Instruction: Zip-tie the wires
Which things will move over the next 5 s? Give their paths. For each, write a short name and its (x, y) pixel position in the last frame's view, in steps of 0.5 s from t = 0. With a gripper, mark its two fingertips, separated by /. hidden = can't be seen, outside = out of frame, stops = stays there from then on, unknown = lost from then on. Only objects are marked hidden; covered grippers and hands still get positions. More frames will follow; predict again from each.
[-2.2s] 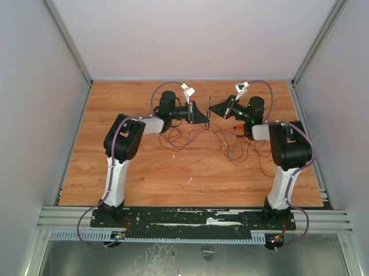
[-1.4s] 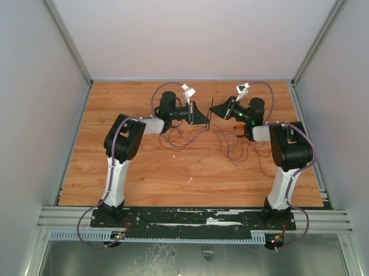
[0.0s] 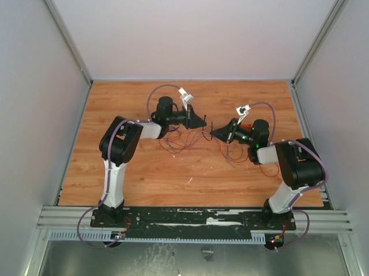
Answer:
black zip tie: (207, 131) (208, 135) (208, 140) (208, 141) (208, 141) (208, 144) (209, 143) (208, 142) stops
left gripper: (206, 123)/(206, 124) (207, 126)/(207, 127) (208, 128)/(208, 129) (207, 128)/(207, 129) (206, 128)/(206, 129) (207, 130)/(207, 131) (208, 129)/(208, 131) stops
right gripper: (210, 132)/(210, 133) (210, 138)/(210, 139) (210, 144)/(210, 145) (210, 146)/(210, 147) (211, 148)/(211, 149) (210, 153)/(210, 155) (209, 153)/(209, 154) (208, 150)/(208, 151) stops

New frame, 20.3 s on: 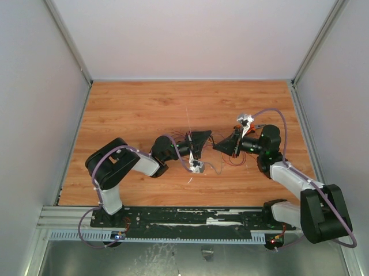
right gripper: (212, 147)/(212, 148) (212, 146)/(212, 147) (212, 144)/(212, 145) (212, 142)/(212, 143) (212, 139)/(212, 140) (211, 137)/(211, 138) (211, 137)/(211, 138) (212, 139)/(212, 140) (213, 140)/(213, 141) (213, 143)/(213, 144) (214, 146)/(214, 147)

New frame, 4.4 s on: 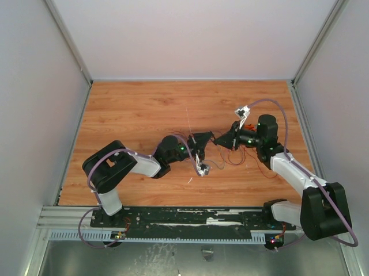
black zip tie: (213, 139) (213, 141) (213, 142) (213, 142) (213, 142) (212, 141) (212, 139) (211, 138) (210, 138) (209, 139) (212, 147)
left gripper: (211, 132)/(213, 134) (212, 132)/(213, 133) (213, 134)/(213, 135) (213, 135)/(213, 136) (213, 135)/(213, 136) (213, 135)/(213, 136) (212, 134)/(212, 135) (212, 133)/(212, 134) (210, 133)/(210, 135) (210, 135)/(210, 136) (213, 141)/(213, 142)
right gripper: (213, 141)/(213, 143) (214, 146)/(214, 147) (214, 145)/(214, 146) (220, 140)/(214, 146) (216, 141)/(213, 144) (212, 141)/(212, 142) (211, 134)/(211, 135) (209, 128)/(209, 129) (207, 128)/(207, 129) (206, 129)/(206, 130) (206, 117)/(206, 118)

